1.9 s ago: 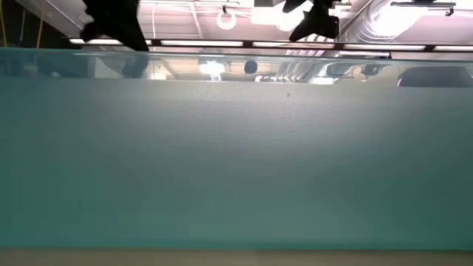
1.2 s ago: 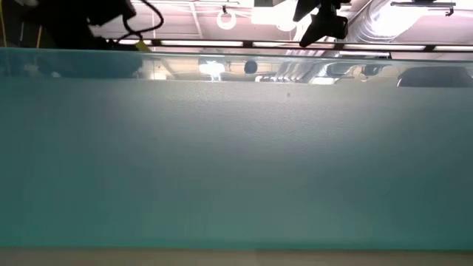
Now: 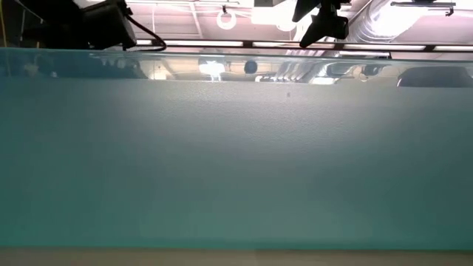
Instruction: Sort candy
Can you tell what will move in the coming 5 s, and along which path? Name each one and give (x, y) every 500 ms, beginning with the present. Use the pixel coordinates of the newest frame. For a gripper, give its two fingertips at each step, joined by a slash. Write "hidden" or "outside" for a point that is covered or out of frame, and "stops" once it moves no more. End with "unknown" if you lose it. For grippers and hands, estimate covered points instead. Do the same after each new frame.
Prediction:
robot's left gripper: (116, 145)/(117, 145) (112, 128)/(118, 126) outside outside outside outside (125, 36)/(125, 36) (125, 133)/(125, 133) (96, 161)/(96, 161) (103, 159)/(103, 159) (94, 141)/(106, 141)
robot's right gripper: (294, 23)/(302, 45) (294, 23)/(302, 46) (295, 24)/(302, 46) (296, 25)/(302, 46) (296, 25)/(302, 46) (296, 25)/(302, 46) (286, 24)/(294, 44) stops

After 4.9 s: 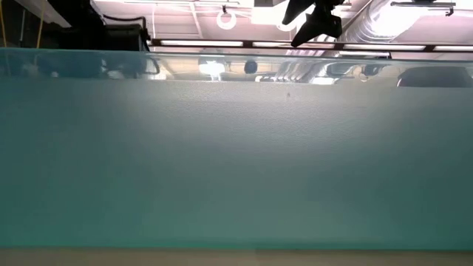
red candy packet: hidden hidden hidden hidden hidden hidden hidden (220, 33) (179, 144) (164, 163) (190, 183)
robot's left gripper: (91, 153)/(100, 153) (140, 79)/(153, 65) outside outside outside outside outside (237, 14)/(237, 14) (203, 129)/(203, 129) (181, 153)/(181, 152) (192, 140)/(199, 125)
robot's right gripper: (285, 25)/(294, 45) (286, 25)/(293, 44) (294, 31)/(301, 49) (294, 31)/(302, 49) (294, 31)/(302, 49) (295, 31)/(302, 49) (300, 3)/(304, 26) outside/(332, 4) outside/(333, 7) stops

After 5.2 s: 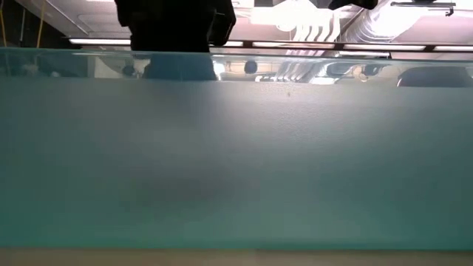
robot's left gripper: (204, 124)/(214, 106) (212, 122)/(224, 102) (213, 115)/(224, 94) (224, 41)/(232, 19) (225, 37)/(234, 17) (227, 35)/(237, 13) (238, 10)/outside outside outside (111, 27)/outside outside
robot's right gripper: outside/(332, 8) outside/(332, 8) outside/(332, 8) outside/(332, 8) outside/(332, 8) outside/(332, 8) outside/(339, 12) outside/(341, 13) outside/(341, 14) outside/(339, 16) outside/(338, 18)

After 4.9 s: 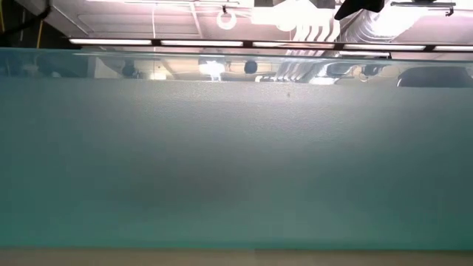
red candy packet: hidden hidden hidden (22, 10) (158, 36) (164, 135) (159, 194) (159, 203) stops
robot's left gripper: outside outside outside outside outside (205, 138)/(205, 138) (193, 101)/(186, 80) (200, 6)/outside (158, 13)/outside stops
robot's right gripper: outside/(338, 18) outside/(337, 20) (331, 4)/(336, 22) (330, 3)/(335, 21) (331, 2)/(334, 20) (331, 2)/(334, 20) outside/(335, 19) outside/(405, 22) outside outside outside

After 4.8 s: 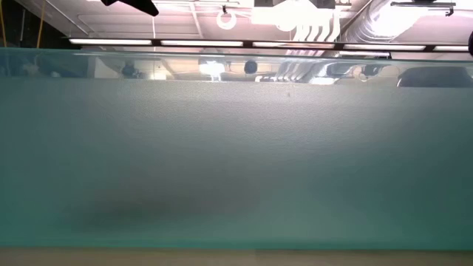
red candy packet: hidden hidden hidden hidden (260, 189) (253, 207) stops
robot's left gripper: (158, 14)/outside (158, 13)/outside (160, 13)/outside (163, 11)/outside (167, 4)/outside outside outside outside outside outside outside
robot's right gripper: outside outside outside outside (253, 95)/(247, 108) outside/(331, 10) outside outside outside outside outside

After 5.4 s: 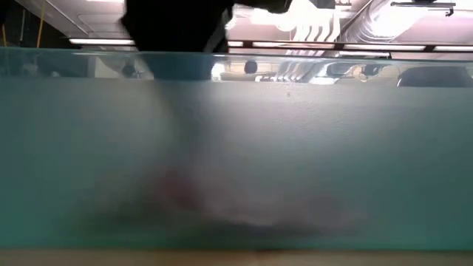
red candy packet: hidden hidden hidden hidden hidden hidden hidden hidden (252, 70) (270, 152) (281, 201)
robot's left gripper: (200, 135)/(199, 135) (198, 134)/(193, 133) outside outside outside outside outside outside outside outside outside
robot's right gripper: outside outside outside outside outside outside outside outside (272, 88)/(272, 88) (288, 39)/(270, 64) outside

